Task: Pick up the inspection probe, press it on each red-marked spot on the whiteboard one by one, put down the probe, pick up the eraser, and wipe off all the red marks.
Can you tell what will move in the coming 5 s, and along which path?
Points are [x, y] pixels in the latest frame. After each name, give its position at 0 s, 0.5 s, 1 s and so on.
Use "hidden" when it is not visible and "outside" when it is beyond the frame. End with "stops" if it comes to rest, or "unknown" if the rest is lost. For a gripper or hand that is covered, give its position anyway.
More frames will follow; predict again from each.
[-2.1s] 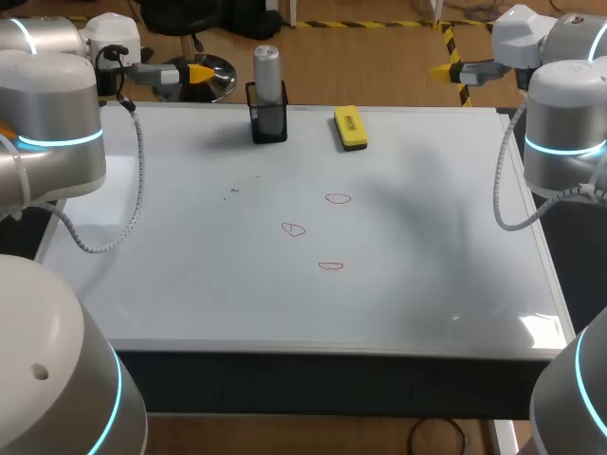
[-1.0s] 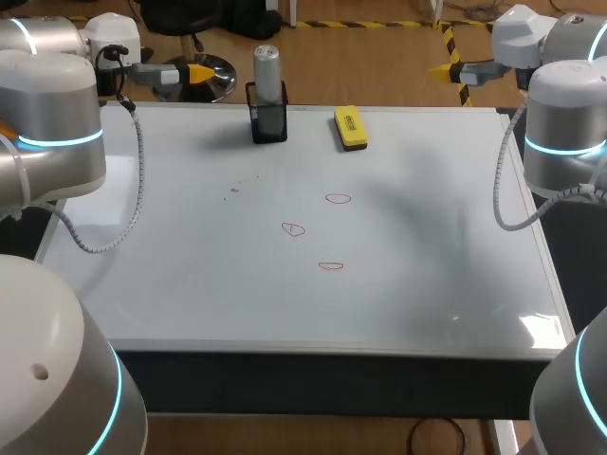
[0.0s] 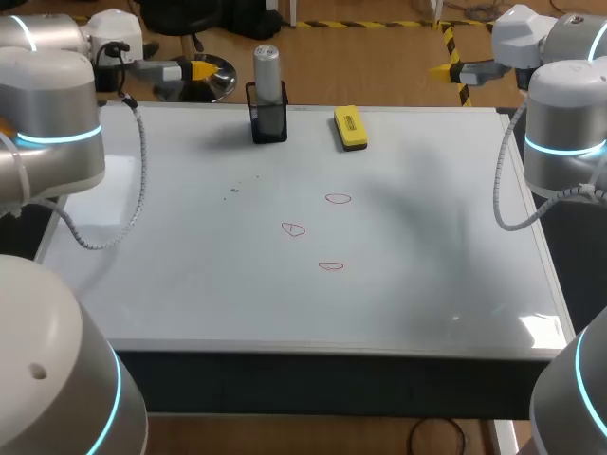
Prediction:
silver cylindrical inspection probe: [268, 90] [268, 90] [268, 90] [268, 90] [268, 90] [268, 90] [268, 90] [268, 90] [268, 90] [268, 85] [266, 70]
robot's left gripper: [183, 56] [194, 34] [220, 36] [242, 49] [255, 61] [270, 70] [277, 72] [278, 72] [277, 73] [276, 71] [276, 49]

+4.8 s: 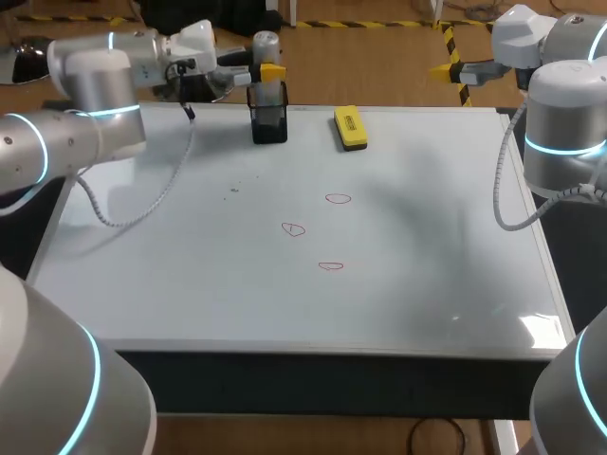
silver cylindrical inspection probe: [267, 78] [265, 59] [261, 43] [238, 33] [206, 42] [185, 61] [177, 72] [175, 79] stops
robot's left gripper: [276, 58] [272, 38] [269, 15] [247, 4] [211, 16] [190, 37] [181, 47] [182, 59] stops
robot's right gripper: [460, 51] [460, 51] [460, 51] [460, 51] [460, 51] [460, 51] [460, 51] [460, 51] [460, 51] [460, 51] [431, 43]

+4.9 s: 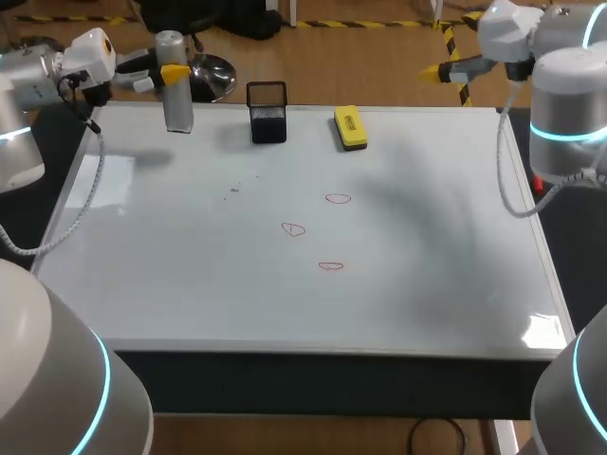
robot's right gripper: [440, 47] [396, 49] [380, 72] [371, 83] [371, 81] [373, 83] [359, 90] [351, 99] [352, 115] [353, 122] [350, 126]

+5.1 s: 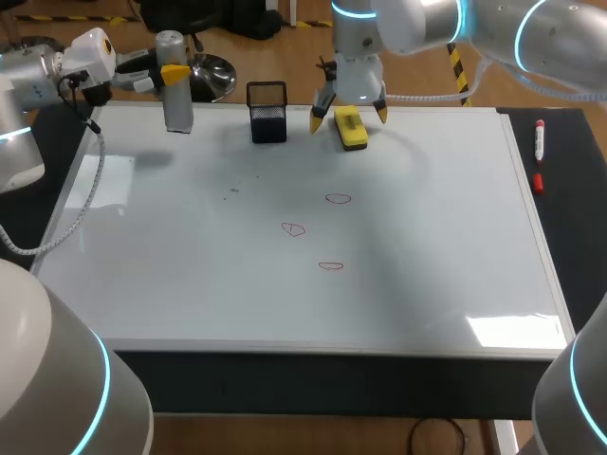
silver cylindrical inspection probe: [175, 82] [175, 82] [175, 82] [175, 82] [175, 82] [175, 82] [175, 82] [182, 82] [190, 83] [206, 91] [251, 124]
yellow whiteboard eraser: [350, 128] [351, 128] [354, 124] [374, 109] [414, 104] [442, 107] [470, 110] [476, 109] stops
robot's left gripper: [181, 58] [181, 58] [181, 58] [181, 58] [181, 58] [181, 58] [181, 58] [181, 58] [181, 58] [215, 65] [264, 98]
robot's right gripper: [349, 127] [350, 131] [352, 129] [373, 112] [415, 108] [453, 110] [475, 112] stops

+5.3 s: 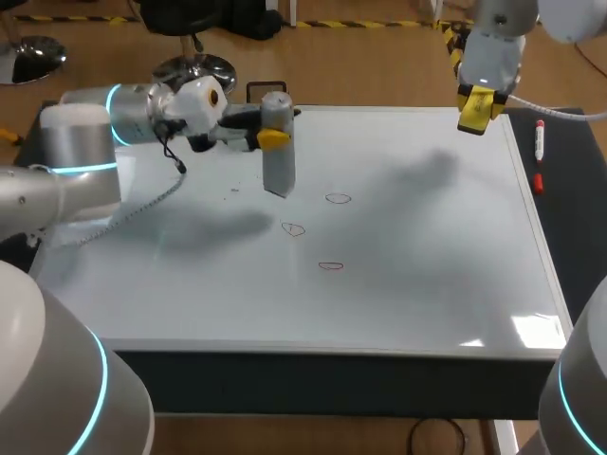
silver cylindrical inspection probe: [278, 144] [287, 173] [290, 179] [292, 184] [290, 186] [287, 177] [267, 149] [228, 115] [194, 95] [177, 90] [175, 92]
robot's left gripper: [288, 121] [297, 151] [303, 162] [302, 168] [301, 170] [299, 162] [281, 130] [234, 94] [197, 73] [179, 68] [178, 71]

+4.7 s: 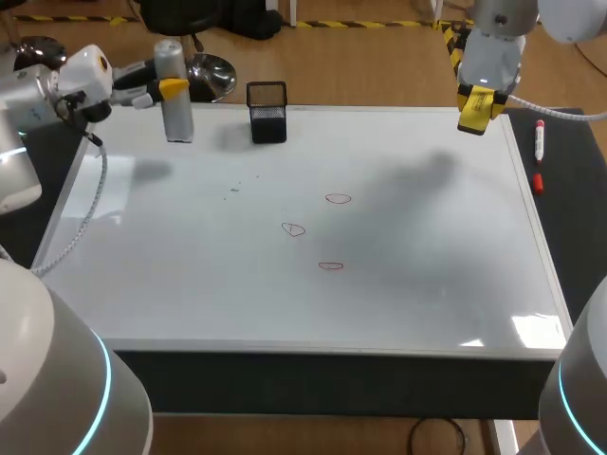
yellow whiteboard eraser: [477, 108] [468, 105] [440, 117] [386, 151] [340, 178] [311, 193] [291, 209] [282, 219] [285, 225] [296, 222] [317, 221]
robot's right gripper: [479, 110] [479, 110] [441, 114] [385, 153] [336, 180] [303, 192] [292, 210] [284, 218] [286, 224] [299, 224] [321, 223]

